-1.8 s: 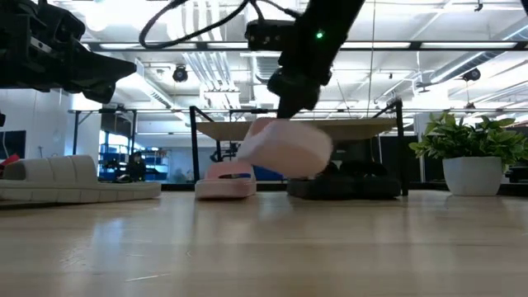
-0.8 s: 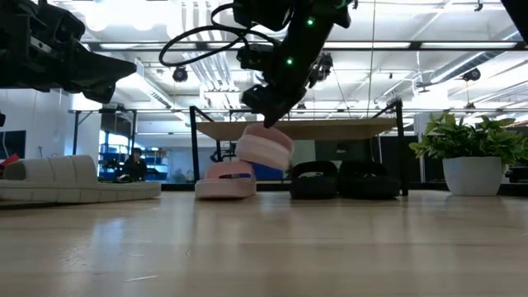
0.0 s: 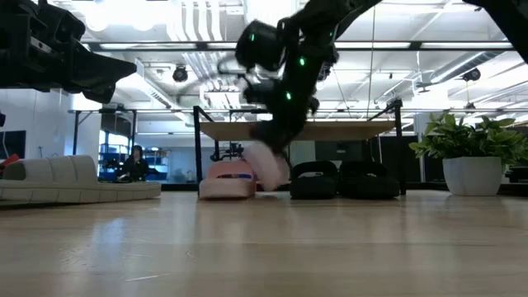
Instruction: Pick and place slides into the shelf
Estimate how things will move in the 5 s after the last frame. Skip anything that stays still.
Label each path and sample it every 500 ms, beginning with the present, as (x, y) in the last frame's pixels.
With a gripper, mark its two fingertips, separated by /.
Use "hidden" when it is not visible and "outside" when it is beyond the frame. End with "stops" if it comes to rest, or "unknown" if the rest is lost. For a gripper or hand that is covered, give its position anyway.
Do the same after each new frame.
pink slide: (266, 166) (267, 168) (269, 170) (270, 171) (269, 170) (272, 173) (277, 176) (281, 180) stops
black slide: (314, 181) (314, 181) (314, 181) (314, 181) (314, 181) (318, 180) (323, 180) (328, 180) stops
robot's right gripper: (276, 154)/(276, 154) (281, 146)/(281, 146) (279, 145)/(280, 143) (271, 137)/(278, 132) (253, 156)/(257, 154) (254, 167)/(259, 164) (265, 167)/(270, 163) (234, 173)/(239, 172) (224, 188)/(228, 186) (218, 175)/(222, 174) (271, 195)/(273, 192)

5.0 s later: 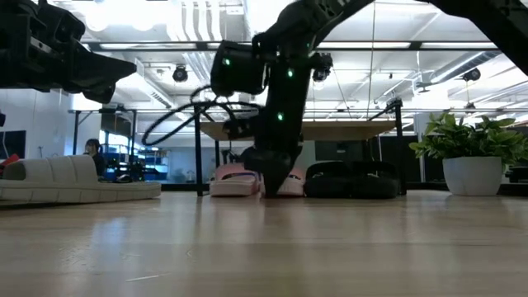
robot's right gripper: (271, 195)/(273, 192) (268, 185)/(269, 183) (360, 184)/(360, 181) (404, 199)/(405, 194) (417, 192)/(418, 187) (408, 175)/(409, 171) (422, 172)/(423, 167) (407, 150)/(411, 148) (391, 164)/(394, 164) (381, 172)/(381, 172) (367, 182)/(367, 182)

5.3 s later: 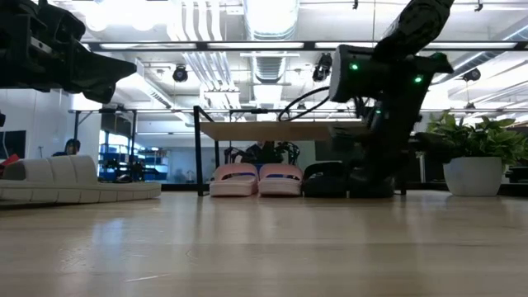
robot's right gripper: (373, 188)/(373, 188) (386, 171)/(386, 171) (408, 170)/(408, 170) (394, 188)/(394, 188) (412, 174)/(413, 174) (366, 169)/(366, 169) (324, 190)/(324, 190) (325, 187)/(325, 187) (343, 171)/(343, 171) (400, 194)/(400, 194) (287, 123)/(287, 123)

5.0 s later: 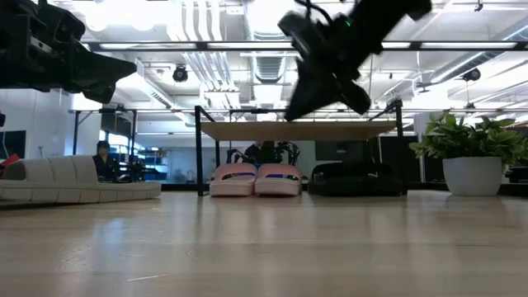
robot's left gripper: (132, 63)/(132, 63) (131, 38)/(131, 38) outside (133, 26)/(133, 26) (128, 4)/(128, 4) outside outside outside outside outside outside
robot's right gripper: (287, 123)/(287, 123) (275, 97)/(275, 97) (276, 97)/(276, 97) (277, 98)/(277, 98) (292, 110)/(292, 110) (317, 120)/(317, 120) (337, 64)/(337, 64) (340, 41)/(346, 47) (336, 64)/(344, 68) (342, 85)/(351, 87) (339, 81)/(348, 84)

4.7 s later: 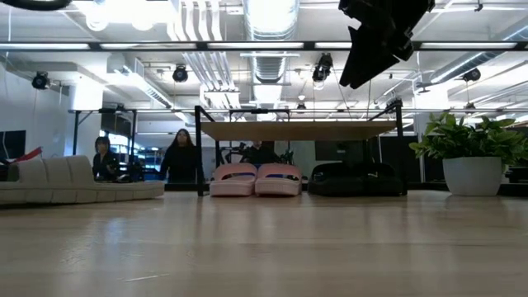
white slide: hidden (7, 111) (191, 26) (233, 39) (238, 87) (233, 109) stops
robot's left gripper: outside outside (188, 9)/(188, 9) (231, 30)/(231, 30) (240, 74)/(240, 74) (240, 101)/(240, 101) (237, 105)/(237, 108) (237, 93)/(240, 100) (223, 58)/(227, 64) (113, 73)/(123, 63) (95, 126)/(74, 116)
robot's right gripper: (342, 86)/(351, 88) (335, 69)/(345, 73) (355, 20)/(363, 29) (374, 14)/(383, 22) (360, 37)/(373, 42) (356, 44)/(369, 49) (357, 44)/(370, 49) (361, 48)/(374, 52) stops

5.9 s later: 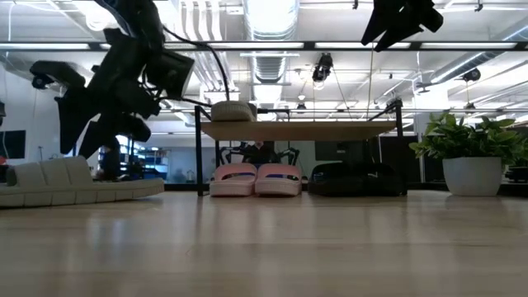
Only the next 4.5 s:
white slide: (233, 112) (235, 112) (236, 111) (236, 111) (236, 111) (236, 111) (241, 110) stops
white slide: (73, 184) (58, 184) (43, 185) stops
robot's left gripper: (89, 156)/(76, 150) (54, 158)/(39, 149) (48, 145)/(32, 134) (108, 127)/(93, 121) (105, 127)/(91, 122) (174, 95)/(171, 94) (207, 99)/(207, 100) (221, 87)/(223, 87) stops
robot's right gripper: (363, 46)/(375, 51) (363, 47)/(375, 52) (364, 49)/(376, 54) (366, 55)/(378, 59) (368, 58)/(379, 62) (322, 42)/(332, 54) (271, 81)/(282, 90) (262, 96)/(273, 102) (287, 101)/(297, 104) (278, 123)/(288, 125)

